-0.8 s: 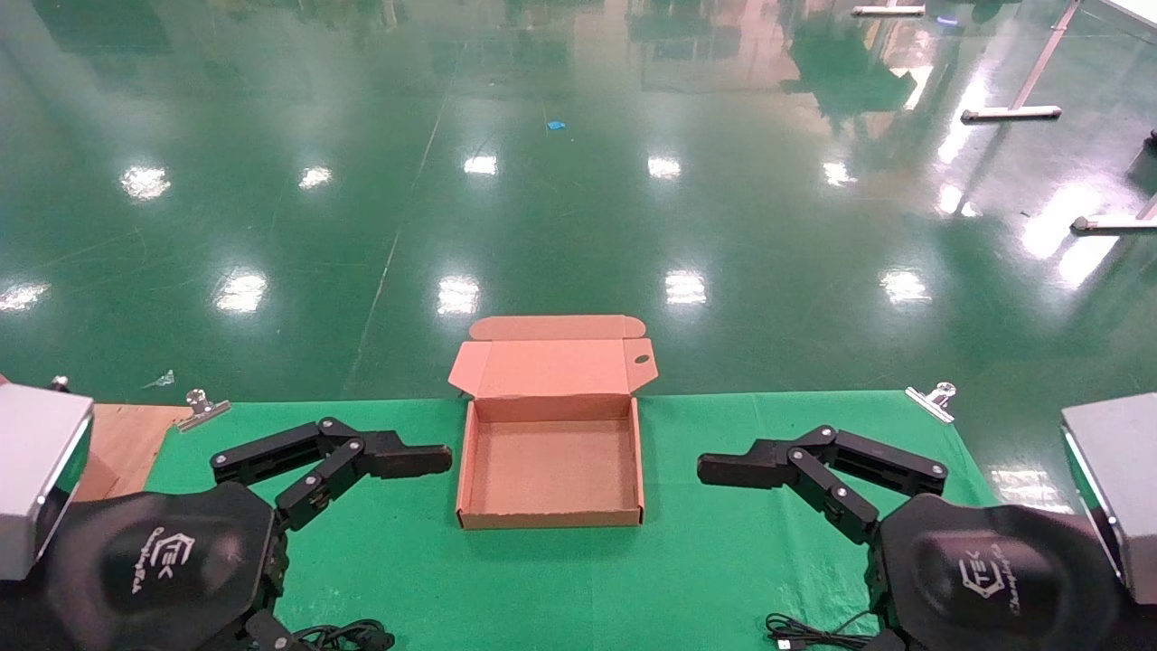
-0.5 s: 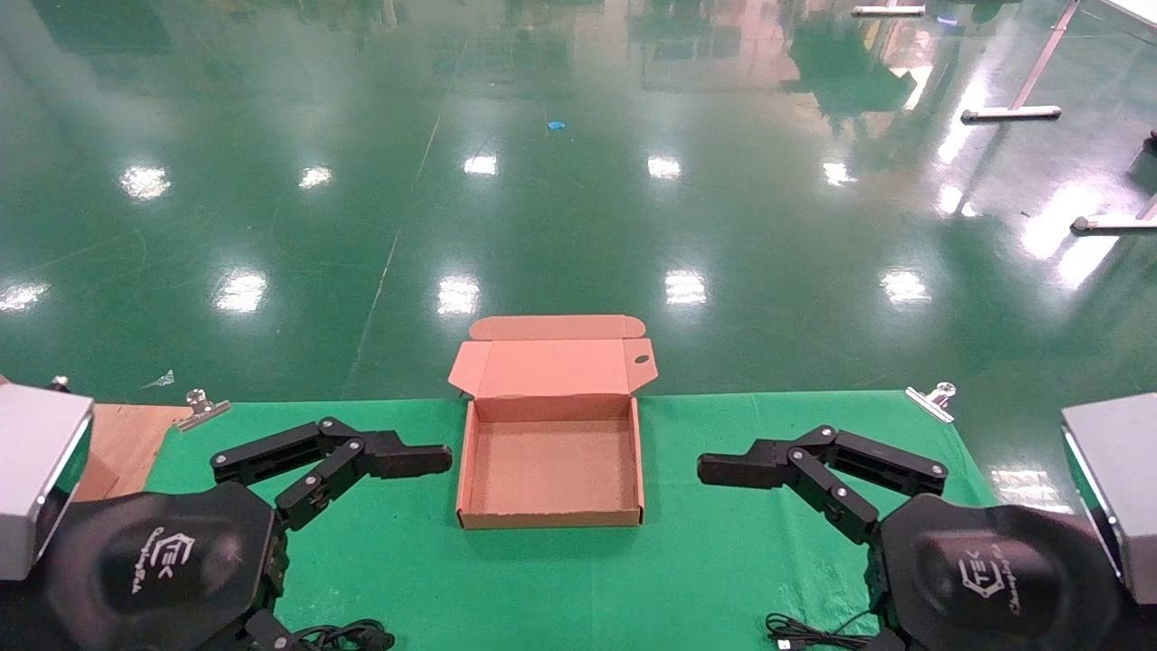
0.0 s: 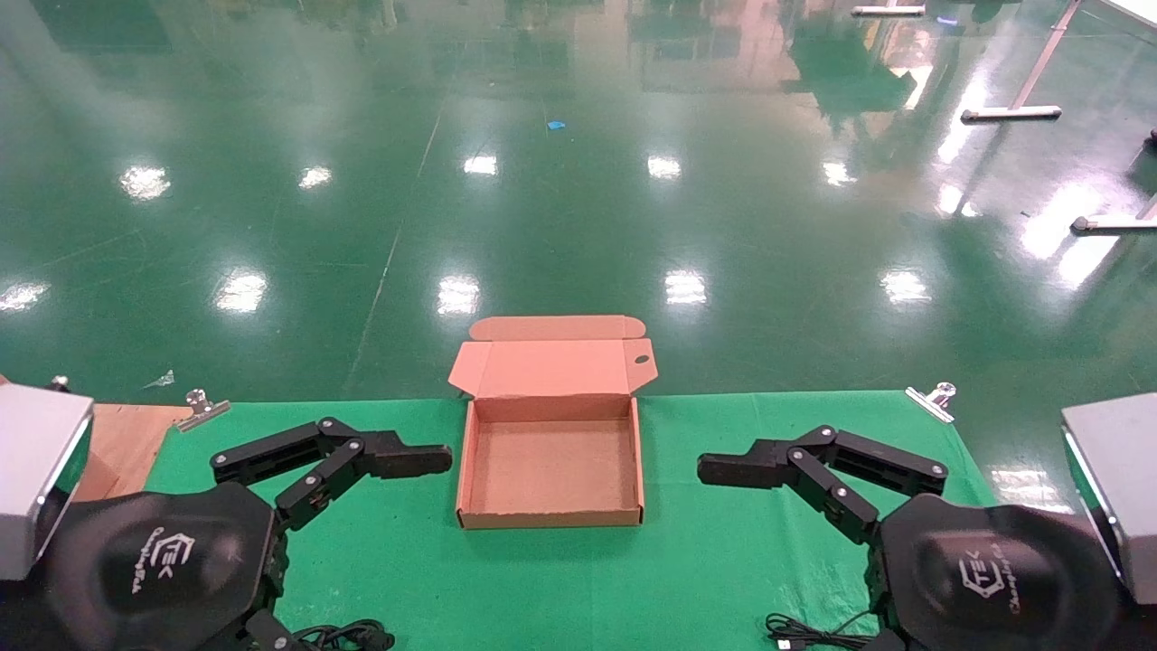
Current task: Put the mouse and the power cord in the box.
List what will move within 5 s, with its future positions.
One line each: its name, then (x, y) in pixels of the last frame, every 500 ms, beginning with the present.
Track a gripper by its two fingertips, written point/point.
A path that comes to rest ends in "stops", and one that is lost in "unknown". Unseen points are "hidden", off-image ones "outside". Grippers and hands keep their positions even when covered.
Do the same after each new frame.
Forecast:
black coiled power cord: (333, 638) (333, 638) (333, 638) (333, 638) (333, 638) (333, 638) (333, 638) (333, 638) (331, 637) (336, 644) (353, 577)
black wired mouse: (946, 646) (946, 646) (946, 646) (946, 646) (946, 646) (946, 646) (946, 646) (946, 646) (946, 646) (946, 646) (870, 570)
robot's left gripper: (439, 634)/(441, 471) (453, 643)/(452, 505) outside/(412, 558) outside/(351, 586) outside/(331, 612) outside/(315, 611) outside/(311, 599) outside/(307, 599) outside/(302, 619) outside/(308, 639) (329, 586)/(333, 569)
robot's right gripper: outside/(719, 521) outside/(714, 549) outside/(775, 589) outside/(823, 581) outside/(800, 605) outside/(806, 609) outside/(807, 611) outside/(810, 616) outside/(810, 629) outside/(813, 637) (791, 540)/(788, 534)

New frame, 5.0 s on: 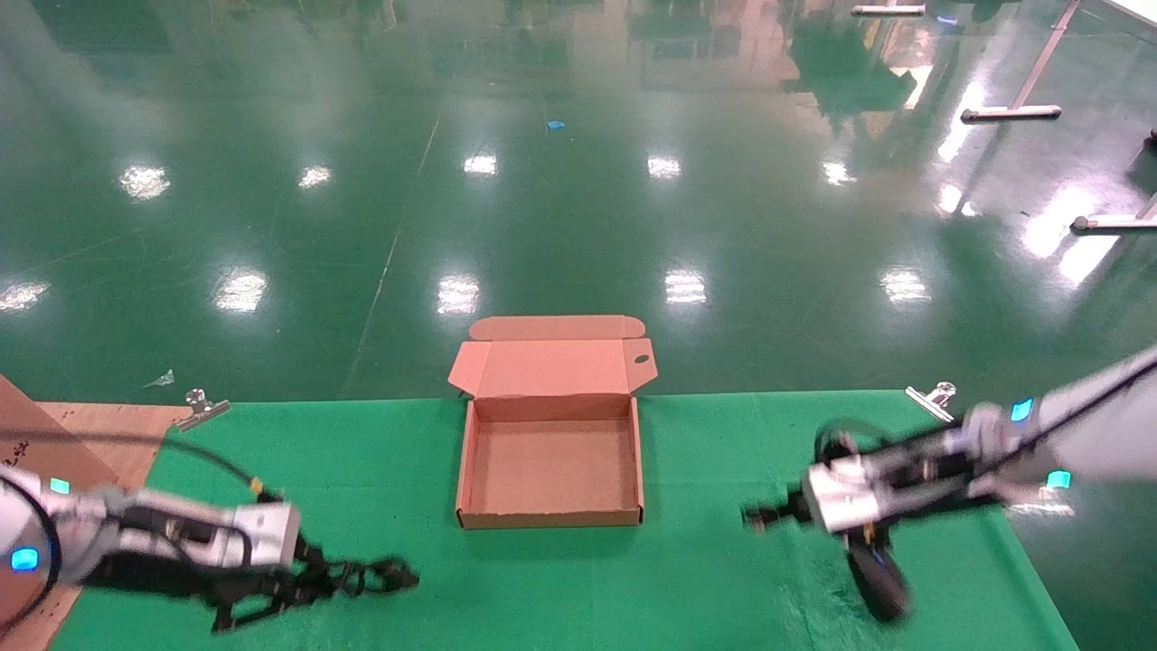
black coiled power cord: (353, 577) (454, 396) (524, 340) (556, 389) (581, 432) (576, 447) (571, 462) stops
black wired mouse: (870, 570) (709, 385) (642, 354) (678, 375) (696, 395) (643, 415) (591, 435) (563, 458) (559, 473) stops
robot's left gripper: (329, 586)/(333, 569) (416, 419)/(418, 403) (486, 363)/(488, 349) (528, 400)/(531, 387) (551, 429)/(553, 415) (548, 430)/(551, 405) (481, 428)/(481, 378) (413, 460)/(415, 388) (406, 468)/(409, 393) (425, 467)/(424, 391) (461, 465)/(449, 383)
robot's right gripper: (791, 540)/(788, 534) (718, 389)/(716, 383) (661, 333)/(660, 327) (687, 339)/(686, 334) (711, 365)/(709, 359) (691, 381)/(690, 375) (612, 388)/(610, 383) (565, 413)/(563, 408) (558, 414)/(556, 407) (562, 434)/(555, 407) (558, 482)/(561, 421)

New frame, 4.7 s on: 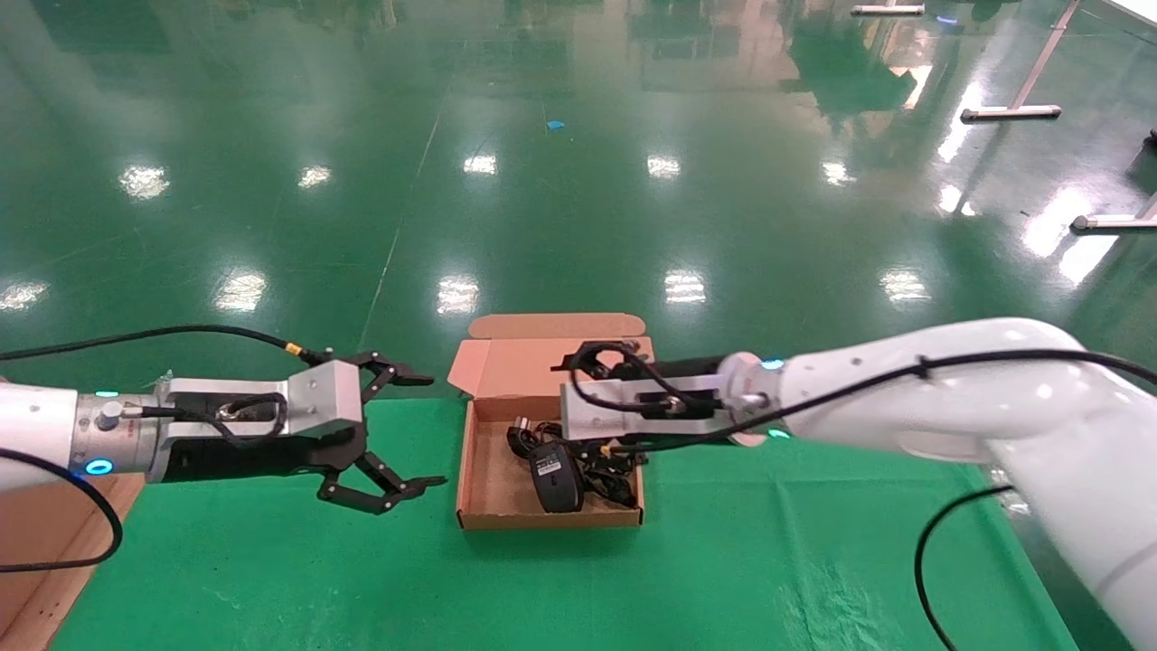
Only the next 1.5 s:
robot's left gripper: (442, 466)/(436, 389) (469, 466)/(454, 381) (471, 486)/(453, 387) (453, 565)/(445, 431)
robot's right gripper: (558, 455)/(553, 414) (563, 496)/(572, 422) (597, 529)/(617, 431) (666, 603)/(677, 471)

